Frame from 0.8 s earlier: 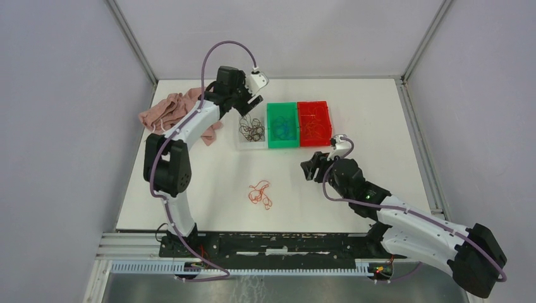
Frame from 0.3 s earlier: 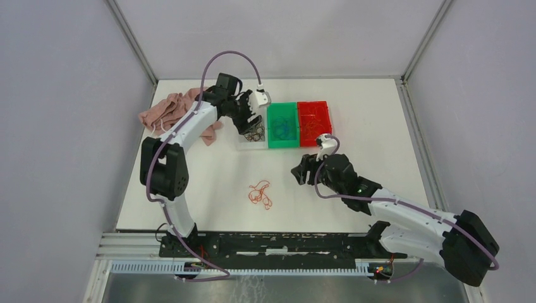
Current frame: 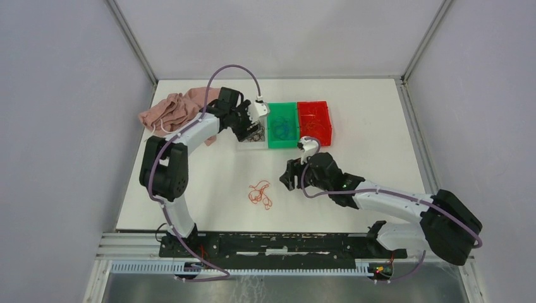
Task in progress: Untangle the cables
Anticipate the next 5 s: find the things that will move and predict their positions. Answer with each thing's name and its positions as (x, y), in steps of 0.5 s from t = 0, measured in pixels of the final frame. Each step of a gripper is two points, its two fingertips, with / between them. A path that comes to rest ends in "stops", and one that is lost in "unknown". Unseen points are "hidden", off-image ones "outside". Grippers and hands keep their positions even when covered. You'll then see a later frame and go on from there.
orange cable: (260, 194) (260, 194) (270, 168) (280, 148) (293, 140) (305, 132) (313, 126) stops
robot's left gripper: (246, 121)/(252, 136) (236, 110)/(248, 127) (200, 81)/(220, 95) (190, 101)/(210, 109) (193, 106)/(213, 112) (194, 108)/(214, 113) (193, 110)/(213, 114) (194, 128)/(213, 131) (201, 153)/(220, 156) (196, 144)/(216, 148) (195, 143)/(215, 146)
robot's right gripper: (280, 179)/(293, 173) (258, 194)/(269, 185) (266, 180)/(266, 180) (299, 123)/(299, 123) (320, 110)/(320, 110) (317, 104)/(327, 102) (320, 111)/(344, 110) (347, 141)/(372, 147) (375, 149)/(399, 161) (388, 153)/(409, 168) (363, 146)/(386, 152)

